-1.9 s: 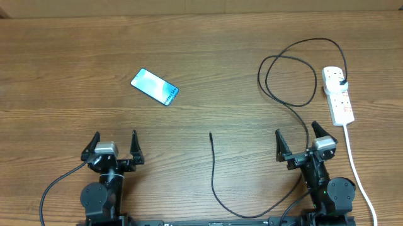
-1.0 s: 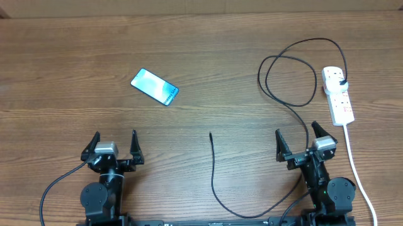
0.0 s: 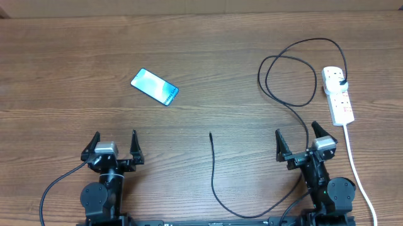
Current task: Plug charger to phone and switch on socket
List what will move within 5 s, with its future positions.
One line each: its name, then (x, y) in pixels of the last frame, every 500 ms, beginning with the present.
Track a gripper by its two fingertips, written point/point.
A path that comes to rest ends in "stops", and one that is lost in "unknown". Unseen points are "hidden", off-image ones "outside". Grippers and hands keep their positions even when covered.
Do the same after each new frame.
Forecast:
robot's left gripper: (100, 134)/(134, 132) (100, 134)/(134, 132) (100, 134)/(134, 132) (100, 134)/(134, 132) (101, 134)/(134, 132) (92, 131)/(128, 128) (84, 103)/(120, 97) (92, 88)/(126, 78) (108, 95)/(137, 79) (132, 90)/(158, 72) (143, 96)/(163, 75)

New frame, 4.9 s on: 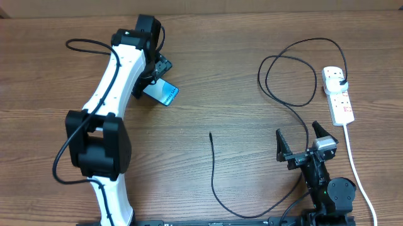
robot's left gripper: (139, 93)/(160, 73) (152, 98)/(171, 78) (148, 98)/(166, 78) (147, 99)/(164, 78) (147, 97)/(163, 75) stops

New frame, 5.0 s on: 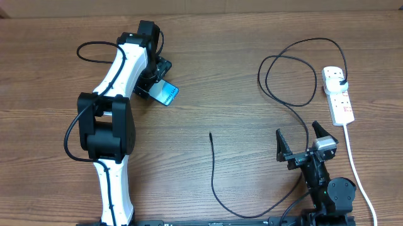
smartphone with blue screen: (155, 87) (155, 87) (154, 88) (154, 89) (153, 90) (152, 91) stops
robot's left gripper: (146, 96)/(162, 75) (146, 97)/(162, 76) (146, 102)/(161, 81) (151, 100)/(165, 79) (149, 104)/(163, 83) (147, 105)/(161, 84) (145, 105)/(158, 84) (144, 106)/(158, 85) (144, 108)/(157, 87) (144, 106)/(158, 85) (145, 102)/(158, 80)

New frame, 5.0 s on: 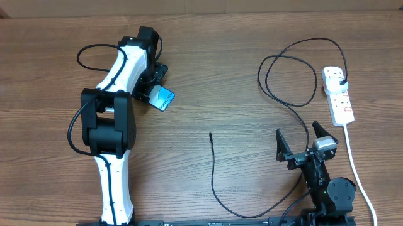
smartphone with blue screen: (150, 92) (151, 92) (151, 91) (152, 91) (152, 91) (152, 91) (152, 90) (152, 90) (152, 90) (153, 89) (156, 79)
robot's left gripper: (145, 102)/(158, 80) (146, 101)/(159, 79) (146, 102)/(159, 80) (145, 102)/(159, 80) (145, 101)/(158, 81) (146, 100)/(158, 82) (147, 100)/(157, 83) (147, 99)/(157, 83) (147, 99)/(157, 83) (147, 99)/(158, 83) (149, 90)/(161, 74)

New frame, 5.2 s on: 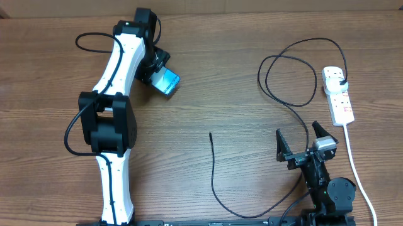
smartphone with blue screen: (157, 75) (177, 65) (195, 60) (204, 57) (207, 55) stops
robot's left gripper: (151, 82)/(163, 66) (178, 74)/(188, 55) (199, 70)/(205, 47) (206, 64)/(210, 40) stops

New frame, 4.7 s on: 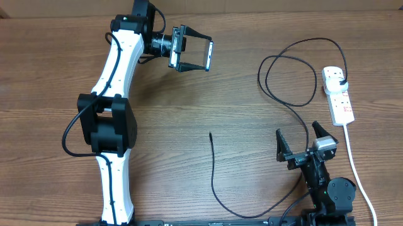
smartphone with blue screen: (208, 55) (208, 55) (208, 55) (207, 55) (207, 55) (207, 55) (205, 57) (197, 60) (186, 66) (192, 74) (208, 81)
robot's left gripper: (207, 64)/(210, 39) (207, 64)/(210, 39) (206, 64)/(210, 39) (206, 64)/(210, 39) (206, 64)/(210, 39) (206, 64)/(210, 39) (205, 65)/(209, 41) (197, 70)/(204, 48) (186, 78)/(194, 58) (190, 85)/(199, 65) (206, 91)/(216, 72)
robot's right gripper: (279, 131)/(313, 123) (279, 131)/(313, 123) (279, 131)/(313, 123) (279, 131)/(313, 123) (279, 131)/(313, 123) (279, 131)/(313, 122) (278, 131)/(308, 124) (281, 108)/(311, 101) (252, 84)/(265, 90) (230, 88)/(241, 99) (223, 93)/(237, 105)

